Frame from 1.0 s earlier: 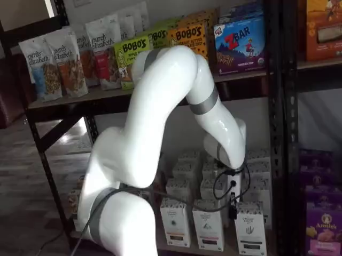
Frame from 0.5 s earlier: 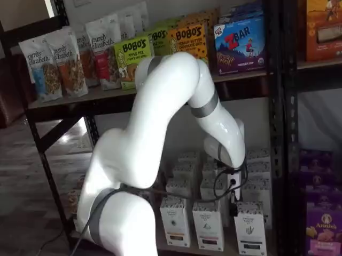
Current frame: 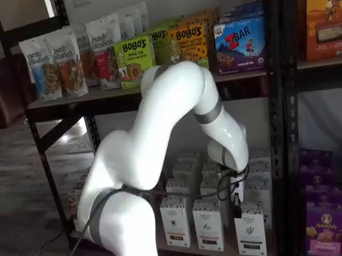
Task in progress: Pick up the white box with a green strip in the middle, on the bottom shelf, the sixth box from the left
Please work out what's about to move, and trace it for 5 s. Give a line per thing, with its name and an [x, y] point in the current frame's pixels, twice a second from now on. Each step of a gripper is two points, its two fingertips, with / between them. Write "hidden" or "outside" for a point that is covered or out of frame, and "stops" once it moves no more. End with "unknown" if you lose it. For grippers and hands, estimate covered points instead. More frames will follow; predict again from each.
white box with green strip: [250, 229] [250, 229] [250, 229] [250, 229] [250, 230] [250, 230] [248, 231] [244, 234] [237, 239] [229, 241] [226, 238]
gripper: [238, 216]/[239, 197] [242, 217]/[242, 199] [244, 220]/[245, 203] [244, 222]/[245, 206] [244, 222]/[245, 208] [244, 220]/[245, 209] [243, 220]/[243, 210] [238, 223]/[238, 213] [231, 228]/[232, 217] [222, 231]/[224, 219] [216, 222]/[218, 210]

